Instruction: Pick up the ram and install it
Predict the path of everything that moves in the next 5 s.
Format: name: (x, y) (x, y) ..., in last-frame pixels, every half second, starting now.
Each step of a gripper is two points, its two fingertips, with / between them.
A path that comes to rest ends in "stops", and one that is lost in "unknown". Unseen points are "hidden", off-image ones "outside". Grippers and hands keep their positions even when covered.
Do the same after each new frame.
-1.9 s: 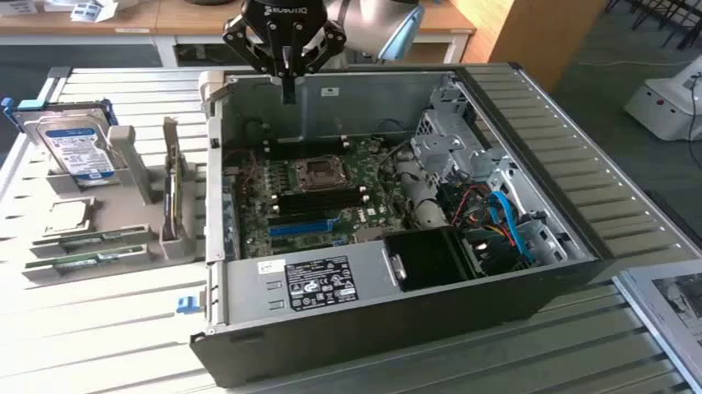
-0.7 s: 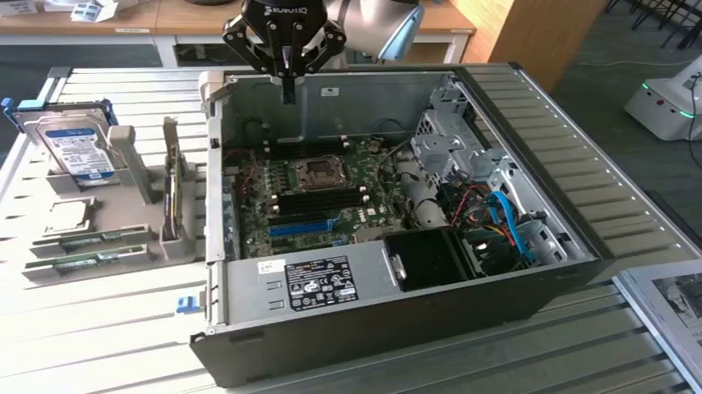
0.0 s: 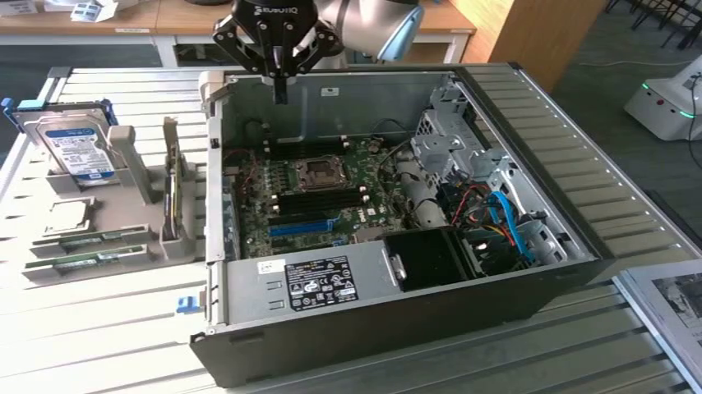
black two-finger gripper: (279, 103)/(285, 103) (267, 104)/(274, 104) (255, 104)/(262, 104) (244, 105)/(250, 105) (232, 105)/(239, 105) (221, 106)/(228, 106) (210, 106)/(217, 106) (199, 107)/(206, 107) (188, 107)/(195, 107) (177, 108)/(185, 108) (167, 108)/(174, 108)

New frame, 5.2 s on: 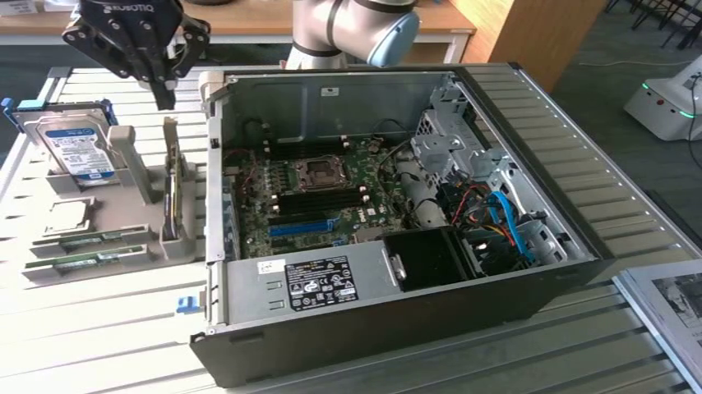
black two-finger gripper: (162, 108)/(170, 108) (150, 109)/(158, 109) (137, 110)/(145, 110) (124, 110)/(133, 110) (112, 111)/(121, 111) (101, 111)/(110, 111) (89, 112)/(98, 112) (77, 113)/(86, 113) (67, 113)/(76, 113) (56, 114)/(66, 114) (46, 114)/(56, 114)

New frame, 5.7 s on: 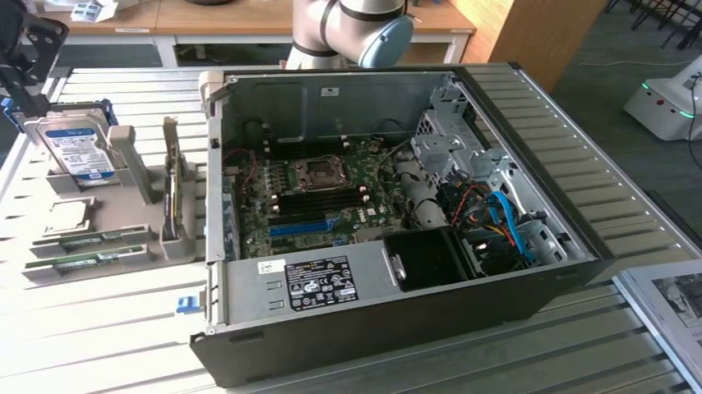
black two-finger gripper: (32, 115)/(42, 115) (26, 115)/(36, 115) (21, 116)/(31, 116) (15, 116)/(25, 116) stops

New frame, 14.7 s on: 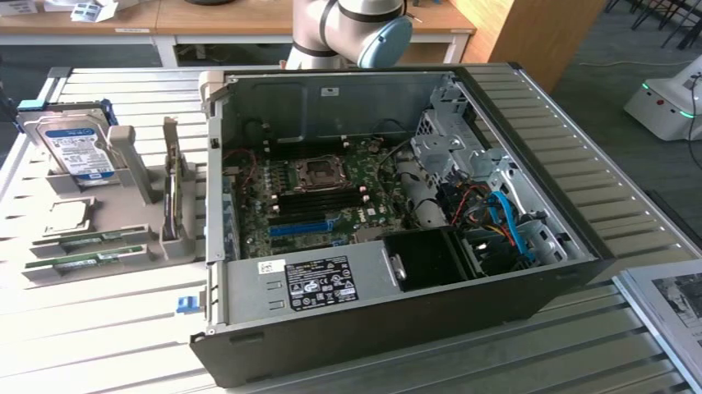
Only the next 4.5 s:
black two-finger gripper: (9, 115)/(4, 118) (9, 115)/(4, 119) (9, 116)/(4, 119) (10, 116)/(4, 120) (13, 121)/(6, 126) (16, 128)/(8, 135) (19, 136)/(13, 143) (23, 143)/(17, 149) (27, 149)/(21, 156) (31, 155)/(25, 162)

